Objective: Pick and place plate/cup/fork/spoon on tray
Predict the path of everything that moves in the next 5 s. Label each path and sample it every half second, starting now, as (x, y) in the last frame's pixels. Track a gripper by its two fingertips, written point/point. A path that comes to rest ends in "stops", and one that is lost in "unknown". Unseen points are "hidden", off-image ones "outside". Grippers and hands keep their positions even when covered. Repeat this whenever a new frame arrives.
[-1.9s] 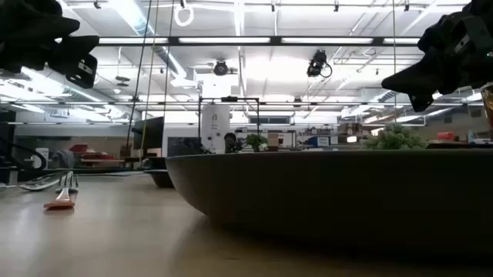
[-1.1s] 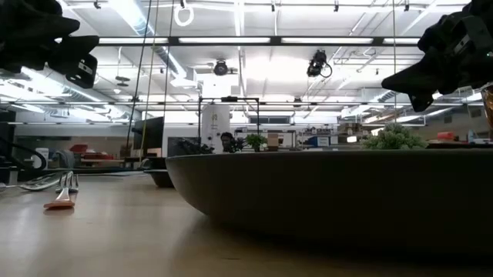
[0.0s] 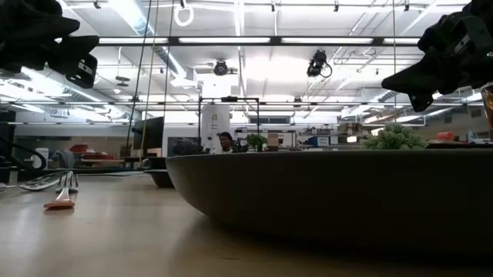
amber glass cup: (489, 112) (489, 112) (489, 112) (489, 112) (489, 112) (489, 112) (489, 112) (488, 112) (484, 112) (481, 112) (441, 122)
robot's left gripper: (96, 41)/(78, 27) (96, 39)/(78, 25) (97, 23)/(79, 7) stops
robot's right gripper: (383, 86)/(382, 87) (380, 86)/(379, 86) (375, 44)/(375, 45) (371, 41)/(371, 43) (382, 70)/(382, 70) (430, 79)/(429, 81) (478, 73)/(461, 82) outside/(480, 101) outside outside (413, 82)/(412, 82)

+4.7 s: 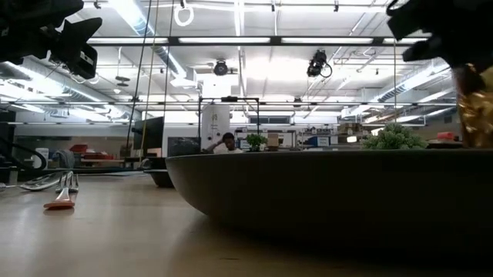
amber glass cup: (479, 112) (416, 129) (352, 145) (346, 152) (344, 155) stops
robot's right gripper: (477, 90)/(477, 90) (380, 97)/(380, 97) (352, 131)/(352, 131) (348, 142)/(348, 143) (347, 144)/(348, 144) (349, 143)/(351, 144) (337, 125)/(341, 126) (313, 96)/(316, 99) (283, 84)/(288, 90) (293, 101)/(299, 108) (311, 101)/(323, 108)

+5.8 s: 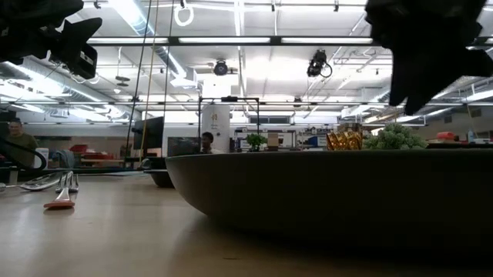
dark round plate: (347, 199) (347, 199) (347, 199) (341, 150) (336, 101) (333, 90) (333, 133) (333, 160) (334, 167) stops
robot's right gripper: (394, 107)/(408, 115) (421, 148)/(441, 161) (430, 181)/(450, 196) (441, 189)/(447, 193) (432, 166)/(432, 166) (393, 142)/(393, 142) (390, 146)/(390, 146) (392, 158)/(392, 158) (392, 158)/(399, 161) (390, 157)/(406, 162) (382, 136)/(396, 143)

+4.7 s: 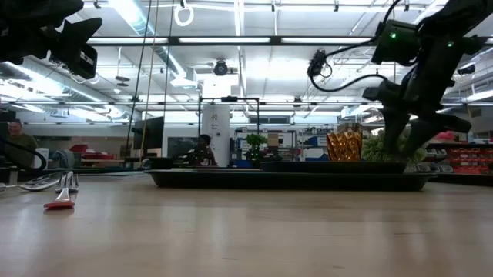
fork with orange handle: (64, 192) (64, 192) (64, 192) (64, 192) (64, 192) (64, 192) (64, 192) (64, 192) (64, 192) (59, 193) (51, 193)
robot's left gripper: (99, 23)/(82, 7) (99, 24)/(82, 5) (100, 23)/(84, 5) (64, 16)/outside (59, 81)/(46, 56) (58, 82)/(50, 57) (74, 81)/(75, 57) (70, 93)/(80, 75) (47, 157)/(70, 152) (41, 190)/(73, 187) (27, 192)/(48, 192)
robot's right gripper: (387, 152)/(402, 158) (381, 126)/(393, 134) (372, 108)/(381, 116) (344, 68)/(351, 75) (334, 47)/(341, 52) (331, 44)/(337, 50) (329, 37)/(332, 45) (331, 29)/(333, 37) (334, 19)/(334, 29) (338, 23)/(332, 32) (343, 18)/(335, 29)

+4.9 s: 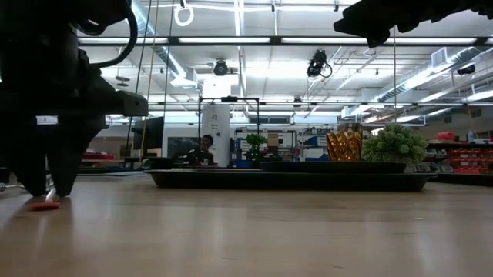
fork with orange handle: (52, 193) (45, 190) (51, 172) (159, 127) (198, 157) (222, 176) stops
robot's left gripper: (31, 192)/(56, 191) (30, 192)/(33, 192) (49, 169)/(52, 169) (167, 126)/(170, 125) (224, 158)/(225, 158) (222, 174)/(226, 173) (219, 157)/(229, 155) (121, 131)/(129, 131) (34, 136)/(34, 136) outside/(3, 172) outside
robot's right gripper: (343, 18)/(335, 29) (343, 18)/(335, 29) (343, 18)/(335, 29) (343, 19)/(335, 28) (342, 23)/(335, 32) (343, 25)/(336, 34) (344, 26)/(336, 34) (345, 29)/(337, 38) (344, 27)/(337, 37) (345, 26)/(337, 36) (343, 20)/(336, 31)

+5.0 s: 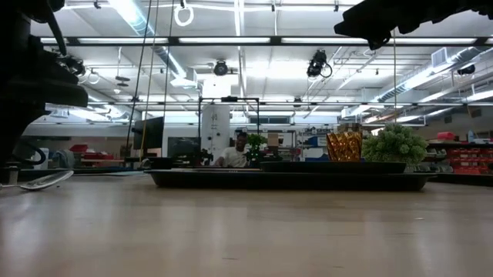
metal spoon with tan handle: (28, 184) (28, 184) (28, 184) (29, 183) (53, 172) (122, 144) (175, 143) (197, 160) (201, 177) stops
robot's left gripper: outside outside/(15, 169) outside/(3, 199) outside (20, 167)/(28, 167) (119, 130)/(125, 129) (194, 129)/(199, 127) (198, 161)/(202, 160) (194, 167)/(205, 165) (222, 136)/(231, 134) (234, 39)/(235, 28)
robot's right gripper: (344, 21)/(336, 31) (343, 17)/(335, 28) (344, 13)/(336, 25) (343, 11)/(335, 23) (343, 10)/(335, 22) (343, 8)/(334, 20) (343, 8)/(335, 20) (343, 8)/(335, 20) (341, 10)/(333, 21) (352, 30)/(346, 37) outside/(380, 8)

